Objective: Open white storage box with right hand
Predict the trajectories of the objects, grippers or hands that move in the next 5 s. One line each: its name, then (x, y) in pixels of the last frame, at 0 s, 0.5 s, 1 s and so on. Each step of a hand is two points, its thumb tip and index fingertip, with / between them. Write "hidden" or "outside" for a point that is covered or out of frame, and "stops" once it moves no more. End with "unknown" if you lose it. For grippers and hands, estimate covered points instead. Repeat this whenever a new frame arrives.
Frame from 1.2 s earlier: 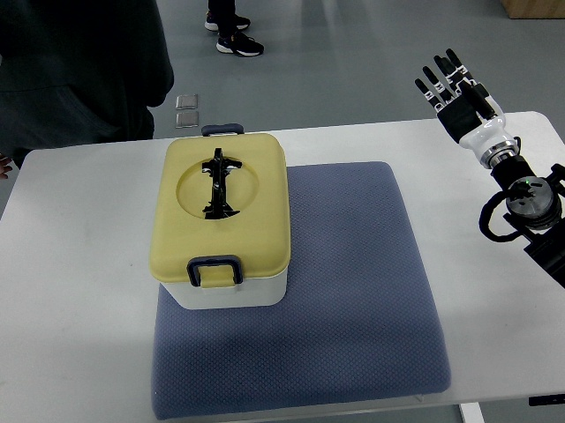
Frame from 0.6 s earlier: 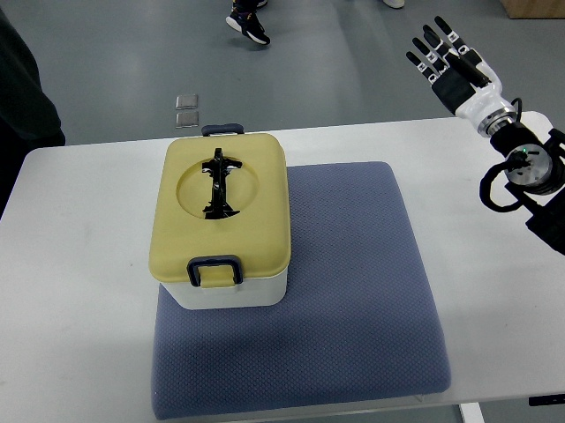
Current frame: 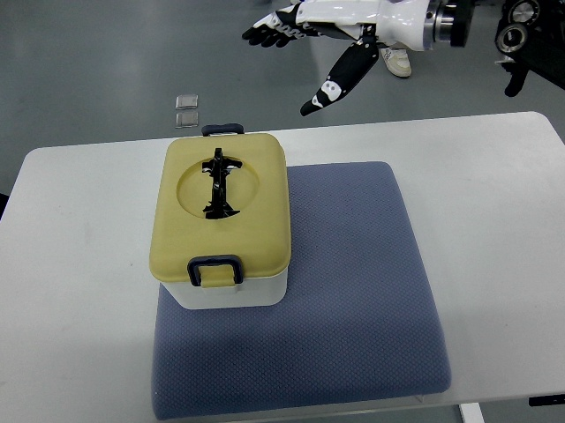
yellow box lid with black handle: (221, 205) (221, 205) (221, 205) (221, 205) (247, 191) (314, 156) (368, 137) (369, 186) (371, 234) (370, 251) (366, 248)
white and black robot hand: (303, 112)/(245, 36) (274, 162)/(189, 135) (245, 181)/(161, 160) (236, 183)/(180, 175) (256, 165)/(225, 169) (321, 125)/(292, 127) (374, 104)/(347, 104) (383, 159)/(357, 160) (392, 214)/(367, 215) (391, 206)/(359, 178) (387, 156)/(342, 82)

